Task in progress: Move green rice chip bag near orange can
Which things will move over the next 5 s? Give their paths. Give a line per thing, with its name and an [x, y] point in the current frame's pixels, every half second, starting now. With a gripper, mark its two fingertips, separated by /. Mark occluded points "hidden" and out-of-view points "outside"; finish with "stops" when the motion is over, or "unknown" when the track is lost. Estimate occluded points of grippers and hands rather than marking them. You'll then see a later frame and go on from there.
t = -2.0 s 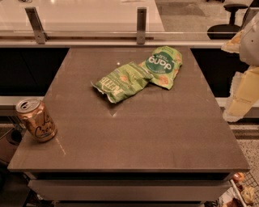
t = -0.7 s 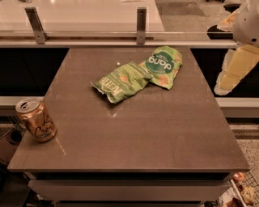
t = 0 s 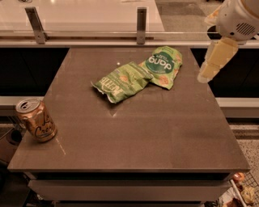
robot gripper with yellow fingers: [202, 80]/[205, 20] [191, 79]/[195, 20] [183, 77]/[189, 23] [177, 76]/[185, 27] [176, 76]/[188, 34] [173, 76]/[188, 36] [169, 76]/[186, 37] [160, 72]/[178, 37] [152, 73]/[170, 40] [151, 79]/[168, 46] [149, 83]/[165, 49]

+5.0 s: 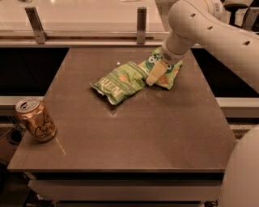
green Kettle chip bag: [121, 82] [121, 82] [122, 81] [124, 80] [127, 79] [127, 79] [127, 79] [125, 80] [121, 83] stops
robot gripper with yellow fingers: [149, 83]/[165, 49] [149, 81]/[164, 52] [149, 79]/[163, 55] [150, 76]/[161, 59] [151, 74]/[159, 63] [151, 74]/[159, 63] [151, 74]/[159, 63] [150, 76]/[160, 61] [144, 83]/[163, 52] [147, 81]/[163, 50] [149, 79]/[164, 48]

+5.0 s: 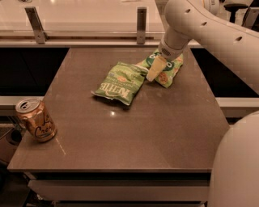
green Dang rice chip bag: [163, 67] [163, 66] [163, 65] [163, 64] [163, 63] [164, 62] [167, 58] [171, 54] [176, 51] stops
robot gripper with yellow fingers: [149, 79]/[164, 48] [152, 78]/[163, 51] [155, 75]/[162, 58] [156, 74]/[161, 62] [158, 71]/[162, 63] [160, 69]/[163, 61] [163, 63]/[166, 56] [167, 60]/[169, 52] [170, 57]/[173, 49] [172, 57]/[175, 48] [173, 58]/[177, 48]

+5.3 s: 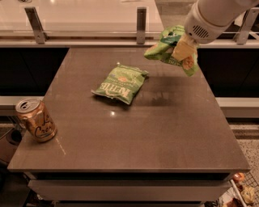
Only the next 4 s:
green Dang rice chip bag: [174, 50] [164, 59] [151, 71] [140, 84] [129, 98] [119, 111] [113, 119] [110, 124] [106, 129]
robot gripper with yellow fingers: [174, 58]/[178, 47] [168, 68]/[172, 56] [157, 81]/[162, 66] [145, 98]/[151, 78] [134, 115]/[138, 92] [124, 126]/[125, 102] [119, 134]/[118, 110] [116, 141]/[115, 116] [113, 147]/[111, 122]

